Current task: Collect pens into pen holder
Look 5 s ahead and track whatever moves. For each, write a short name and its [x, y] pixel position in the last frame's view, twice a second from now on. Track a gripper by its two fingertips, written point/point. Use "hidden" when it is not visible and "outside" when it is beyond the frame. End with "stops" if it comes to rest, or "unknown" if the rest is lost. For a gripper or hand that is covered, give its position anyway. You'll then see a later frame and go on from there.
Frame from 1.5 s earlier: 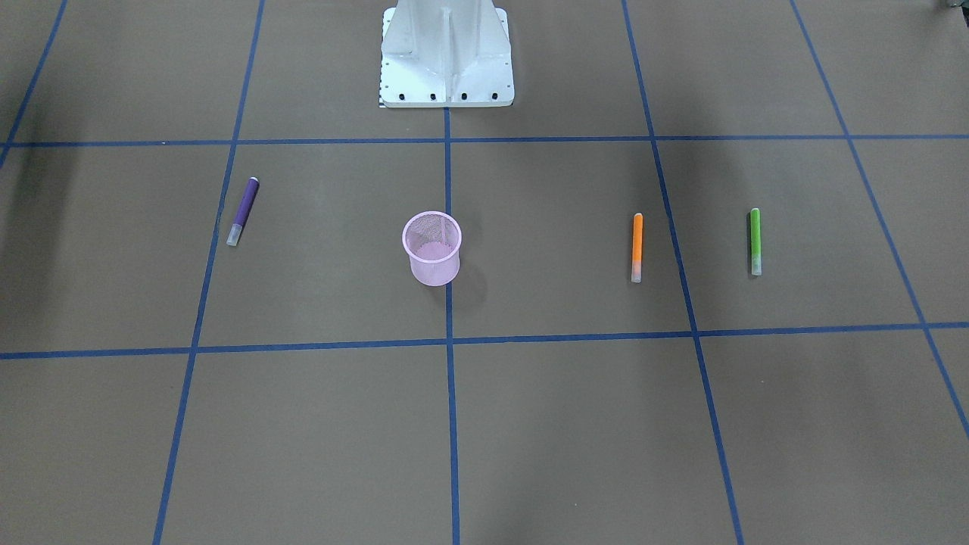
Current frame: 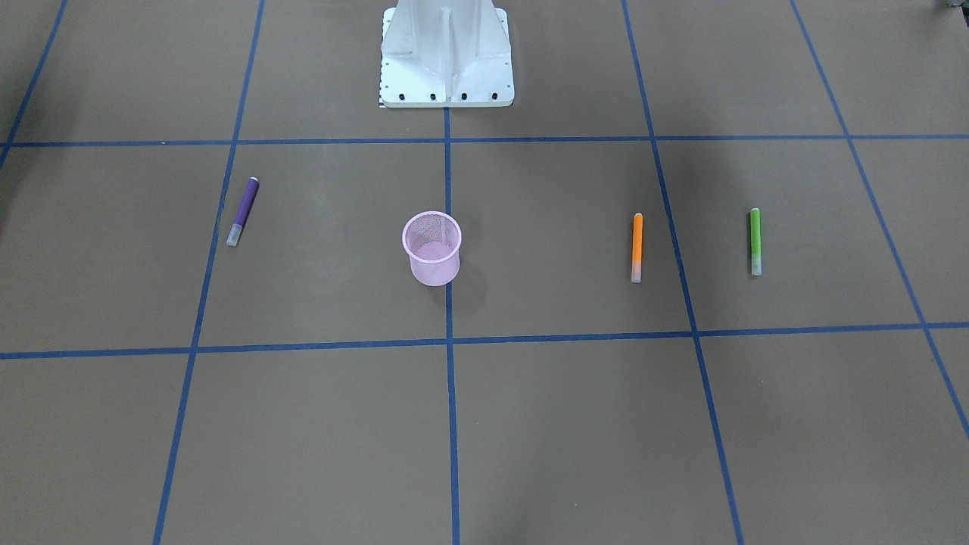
yellow pen: hidden hidden hidden hidden hidden hidden hidden hidden [86, 325] [150, 303] [261, 265]
robot's left gripper: outside outside outside outside outside outside outside outside outside/[966, 225] outside/[936, 231] outside/[924, 235]
robot's right gripper: outside outside outside outside outside outside outside outside [34, 325]/[22, 331] [180, 314]/[168, 319] [322, 285]/[311, 290]

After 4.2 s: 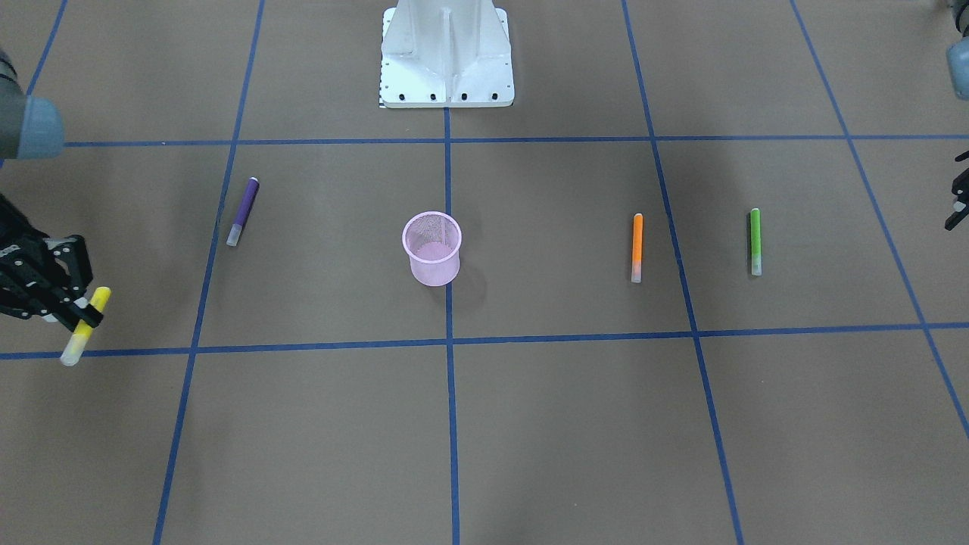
yellow pen: [86, 325] [197, 287] [308, 249] [393, 224] [412, 232] [431, 241] [439, 245] stops
robot's left gripper: outside/[949, 229] outside/[929, 233] outside/[922, 236] outside/[915, 242] outside/[916, 245] outside/[916, 246] outside/[913, 246] [897, 276]/[841, 249] [809, 273]/[758, 257] [784, 261]/[739, 248] [763, 258]/[744, 252]
robot's right gripper: [98, 325]/[86, 331] [244, 304]/[232, 310] [363, 270]/[352, 274] [410, 236]/[399, 239] [428, 231]/[417, 233] [441, 227]/[422, 232] [460, 219]/[402, 236] [416, 275]/[354, 287] [304, 314]/[238, 316] [224, 322]/[155, 326] [181, 320]/[110, 328]

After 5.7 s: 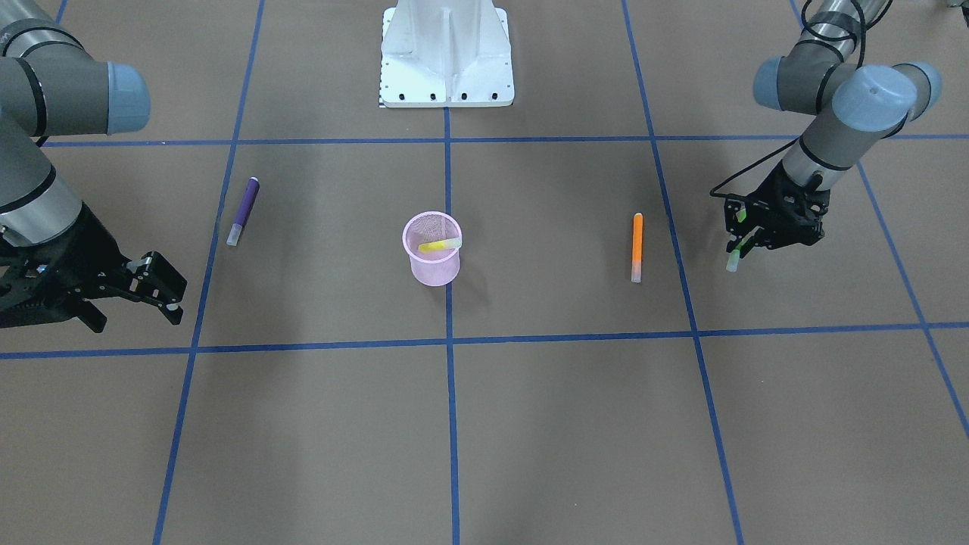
green pen: [737, 239] [635, 239] [538, 230] [445, 216] [416, 214] [418, 224] [425, 237] [433, 250] stops
robot's left gripper: [738, 255]/[729, 251] [642, 259]/[634, 252] [494, 235]/[487, 224] [417, 224]/[412, 214] [403, 226]/[398, 216] [401, 230]/[395, 219] [422, 247]/[394, 200] [469, 283]/[434, 233] [601, 328]/[555, 284] [665, 312]/[608, 274] [665, 307]/[608, 269]
robot's right gripper: [178, 320]/[106, 328] [175, 321]/[103, 329] [175, 322]/[104, 329] [176, 322]/[105, 329] [178, 322]/[107, 330] [180, 322]/[108, 330] [180, 322]/[108, 330] [174, 312]/[103, 318] [207, 283]/[144, 281] [245, 256]/[189, 249] [254, 236]/[209, 226]

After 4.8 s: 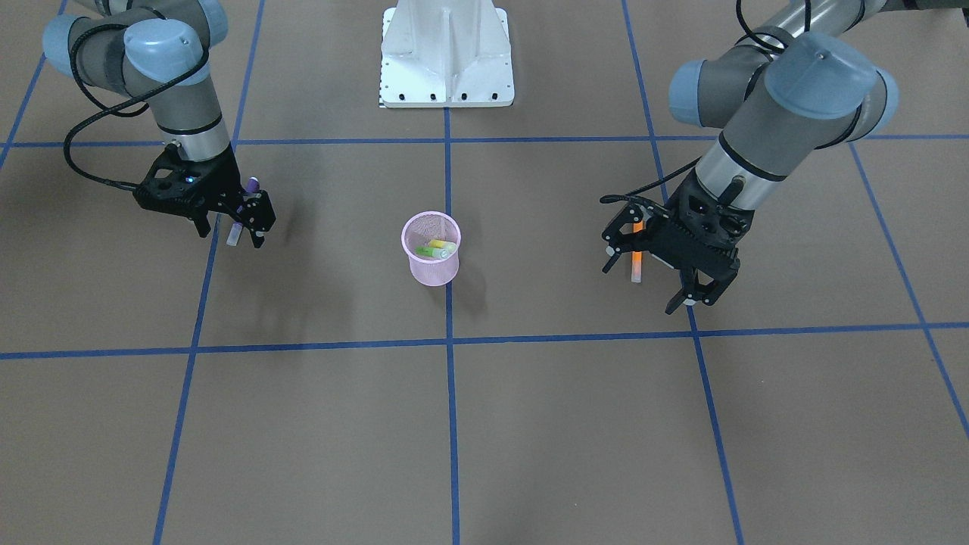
purple pen: [242, 212] [242, 212] [242, 212] [240, 211] [239, 211] [246, 215] [268, 226] [289, 237] [334, 248] [379, 258] [408, 261]
robot's left gripper: [666, 308]/[609, 270] [663, 306]/[606, 268] [663, 305]/[606, 267] [662, 305]/[605, 267] [662, 305]/[605, 267] [663, 305]/[606, 267] [662, 304]/[605, 267] [648, 300]/[593, 261] [639, 297]/[585, 258] stops
robot's right gripper: [258, 247]/[208, 237] [250, 230]/[213, 221] [251, 223]/[228, 217] [249, 220]/[228, 214] [245, 219]/[231, 215] [244, 218]/[233, 215] [254, 215]/[245, 213] [294, 238]/[285, 237] [340, 259]/[328, 259] [386, 273]/[375, 273] [413, 267]/[401, 266]

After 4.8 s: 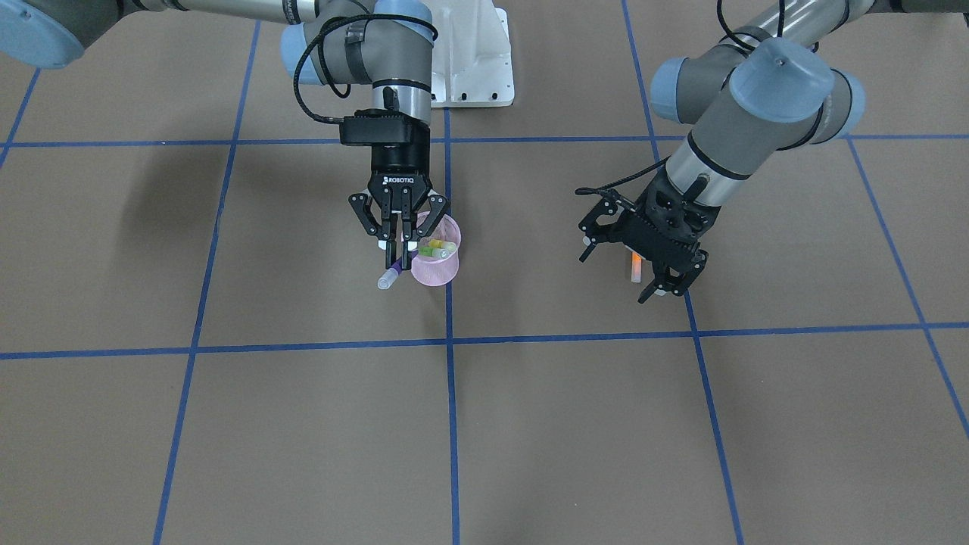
purple pen: [403, 263] [413, 259] [424, 255] stops
orange pen: [637, 247] [637, 247] [637, 247] hidden hidden hidden hidden [636, 246] [627, 242] [590, 234] [530, 223]
robot's left gripper: [639, 297]/[586, 259] [638, 298]/[586, 260] [638, 298]/[586, 260] [632, 296]/[581, 258] [617, 284]/[567, 261] [646, 273]/[596, 261] [659, 266]/[613, 257] [642, 263]/[614, 257] [632, 261]/[621, 259] [608, 252]/[599, 249] [526, 240]/[517, 233]
robot's right gripper: [403, 274]/[391, 273] [420, 257]/[409, 257] [434, 245]/[413, 245] [452, 235]/[392, 238] [372, 284]/[307, 281] [236, 310]/[165, 309] [183, 317]/[109, 317] [162, 315]/[88, 317] stops

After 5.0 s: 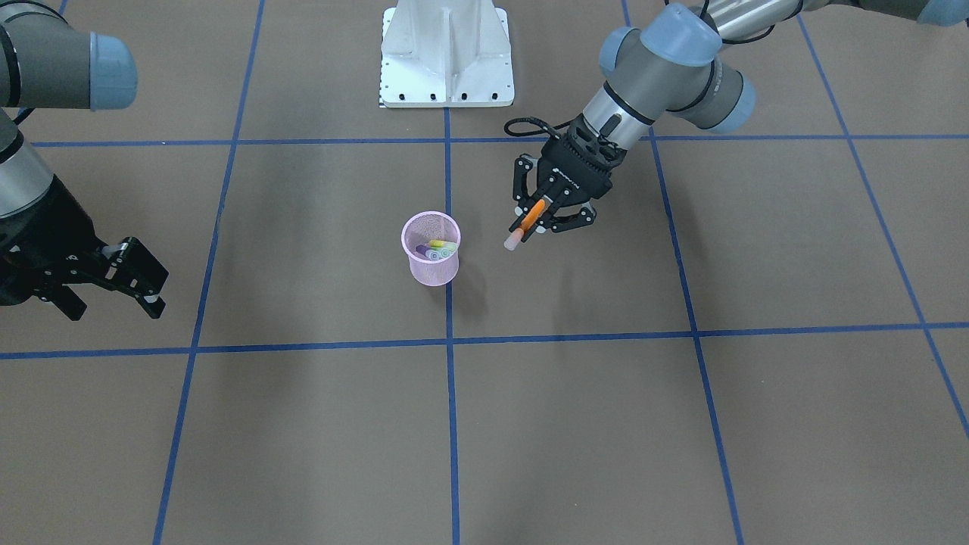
orange pen: [527, 223] [472, 215] [423, 210] [430, 235] [433, 248] stops
robot's left gripper: [522, 238]/[513, 231] [446, 224]/[440, 214] [408, 222]/[401, 212] [407, 225]/[401, 215] [417, 236]/[397, 203] [445, 248]/[412, 200] [528, 283]/[484, 239] [683, 305]/[629, 266] [876, 309]/[813, 273] outside/[931, 244] outside
robot's right gripper: [158, 313]/[84, 316] [159, 314]/[84, 316] [158, 314]/[84, 317] [158, 315]/[84, 317] [157, 315]/[83, 317] [110, 320]/[31, 326] outside outside outside outside outside

